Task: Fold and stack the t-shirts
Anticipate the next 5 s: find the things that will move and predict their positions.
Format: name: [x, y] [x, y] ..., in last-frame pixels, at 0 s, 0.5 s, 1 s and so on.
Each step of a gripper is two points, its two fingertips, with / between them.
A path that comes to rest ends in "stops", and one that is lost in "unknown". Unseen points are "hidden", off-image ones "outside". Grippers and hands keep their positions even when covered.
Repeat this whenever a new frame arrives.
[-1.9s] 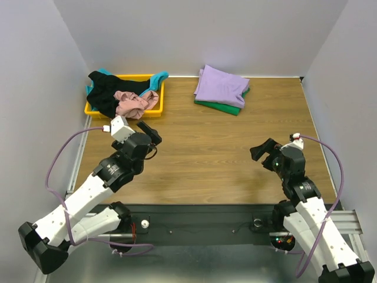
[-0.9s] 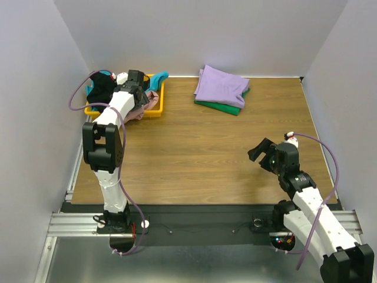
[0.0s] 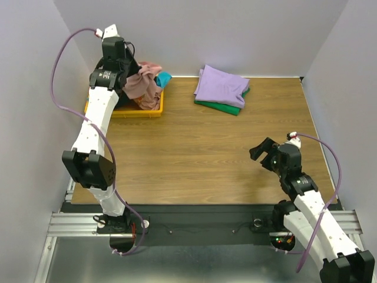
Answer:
pink t-shirt with pixel print: [143, 85] [154, 75] [163, 85] [230, 129] [225, 171] [223, 176] [224, 170] [224, 165] [223, 165] [217, 166] [213, 167]
black t-shirt: [113, 86] [122, 108] [123, 107] stops
robot's left gripper: [136, 64]/[136, 64] [126, 19]/[126, 19] [165, 37]/[165, 37] [225, 83]/[225, 83] [161, 127]/[181, 121] [161, 154]/[180, 149] [170, 164]/[187, 161] [175, 172]/[190, 170] [189, 175]/[189, 175] [177, 166]/[177, 166] [170, 170]/[170, 170]
robot's right gripper: [250, 149]/[266, 158] [251, 147]/[266, 156] [253, 142]/[268, 149] [265, 138]/[281, 149] [259, 150]/[277, 160] [231, 175]/[249, 180] [229, 157]/[247, 164] [228, 138]/[246, 145] [239, 164]/[256, 174] [248, 176]/[266, 188] [249, 170]/[262, 178]

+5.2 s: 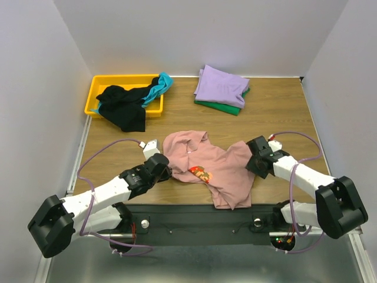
pink t-shirt with pixel print: [213, 167] [212, 154] [212, 141] [212, 140] [207, 158] [211, 160] [209, 160] [207, 160] [202, 142] [215, 100] [205, 130]
robot's left gripper: [170, 170]/[170, 170] [169, 165]/[169, 165] [153, 132]/[153, 132] [141, 122]/[141, 122] [170, 145]/[170, 145] [173, 146]/[173, 146] [172, 145]/[172, 145] [172, 144]/[172, 144] [165, 114]/[165, 114] [112, 91]/[112, 91] [120, 92]/[120, 92]
robot's right gripper: [249, 168]/[257, 172] [253, 160]/[253, 160] [281, 109]/[281, 109] [291, 105]/[291, 105] [271, 141]/[271, 141] [261, 134]/[279, 143] [244, 162]/[262, 168] [253, 168]/[254, 168] [263, 106]/[263, 106] [316, 65]/[316, 65] [309, 80]/[309, 80]

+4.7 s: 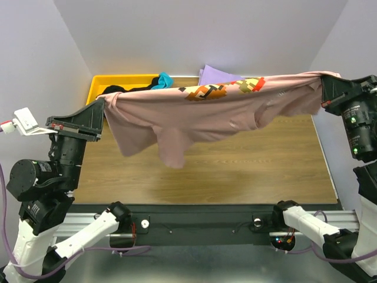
pink t-shirt with pixel print: [207, 112] [203, 146] [200, 158] [195, 158] [193, 157] [193, 157] [193, 158] [197, 160] stops
robot's left gripper: [107, 95]/[107, 95] [149, 104]/[149, 104] [143, 123]/[161, 114] [134, 164]/[149, 151] [132, 162]/[146, 147] [132, 162]/[146, 148] [131, 162]/[145, 148] [126, 159]/[139, 144] [132, 144]/[145, 132] [135, 135]/[146, 127] [135, 137]/[145, 131]
robot's right gripper: [325, 71]/[325, 71] [277, 105]/[278, 105] [262, 124]/[280, 134] [191, 179]/[209, 171] [194, 185]/[198, 183] [194, 185]/[196, 184] [202, 169]/[203, 169] [242, 145]/[243, 145] [257, 136]/[258, 136] [254, 137]/[255, 137] [254, 137]/[254, 137]

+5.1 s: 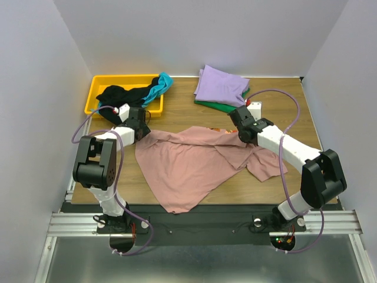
pink t-shirt with pixel print: [199, 161] [199, 161] [199, 161] [200, 147] [241, 106] [210, 151] [208, 168] [214, 164] stops
robot's left gripper: [136, 138]/[145, 131] [136, 134]/[145, 129] [142, 134]/[142, 134] [129, 103]/[129, 103] [80, 71]/[80, 71] [59, 78]/[59, 78] [142, 100]/[142, 100] [157, 105]/[157, 105] [158, 103]/[158, 103] [149, 104]/[164, 95] [148, 105]/[166, 96]
robot's right gripper: [254, 137]/[254, 137] [254, 138]/[254, 138] [255, 136]/[256, 136] [274, 102]/[275, 103] [363, 48]/[364, 48] [371, 55]/[372, 55] [272, 87]/[272, 87] [267, 106]/[268, 106] [266, 106]/[267, 106] [256, 99]/[274, 100] [254, 117]/[273, 123]

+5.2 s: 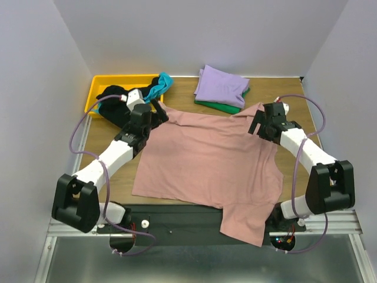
pink t-shirt with pixel print: [214, 163] [216, 161] [222, 157] [230, 153] [231, 152] [230, 152] [230, 152] [229, 152] [229, 153] [229, 152] [227, 151]
robot's left gripper: [147, 119]/[164, 111] [145, 138]/[161, 129] [146, 141]/[162, 132] [150, 136]/[166, 127] [147, 161]/[163, 150] [160, 191]/[177, 182] [156, 203]/[175, 195] [162, 196]/[172, 192] [165, 196]/[168, 195] [167, 195]/[167, 195] [157, 177]/[157, 177]
robot's right gripper: [253, 131]/[271, 139] [259, 135]/[275, 145] [264, 123]/[280, 132] [264, 110]/[280, 117] [275, 116]/[291, 129] [275, 130]/[289, 145] [274, 131]/[288, 146] [273, 131]/[287, 145] [275, 130]/[289, 144] [272, 136]/[288, 149] [242, 165]/[261, 172]

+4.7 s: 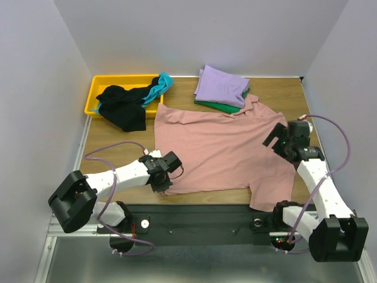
pink t-shirt with pixel print: [229, 152] [226, 149] [226, 149] [226, 149] [226, 149] [225, 147] [225, 147] [225, 147] [223, 144] [218, 132] [229, 119]
robot's left gripper: [164, 189]/[164, 189] [154, 174]/[154, 174] [154, 173]/[154, 173] [155, 174]/[155, 174] [157, 175]/[157, 175] [156, 170]/[156, 170] [156, 168]/[156, 168] [156, 167]/[156, 167] [156, 166]/[156, 166] [155, 136]/[155, 136] [129, 78]/[129, 78]
robot's right gripper: [263, 142]/[280, 153] [236, 184]/[257, 188] [239, 203]/[258, 205] [248, 207]/[249, 207] [253, 197]/[254, 197] [227, 182]/[228, 182] [223, 193]/[237, 192] [243, 206]/[253, 205] [246, 197]/[246, 197] [254, 134]/[254, 134] [316, 59]/[316, 59]

